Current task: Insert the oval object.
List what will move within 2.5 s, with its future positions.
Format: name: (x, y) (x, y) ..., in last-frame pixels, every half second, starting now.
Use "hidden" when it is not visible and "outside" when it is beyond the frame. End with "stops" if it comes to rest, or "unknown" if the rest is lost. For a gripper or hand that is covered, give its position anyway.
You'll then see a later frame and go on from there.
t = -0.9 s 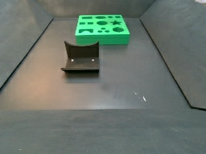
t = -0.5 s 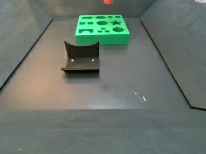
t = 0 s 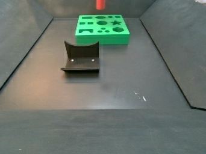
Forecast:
red oval peg: (101, 4) (100, 4) (102, 5) (102, 8) stops

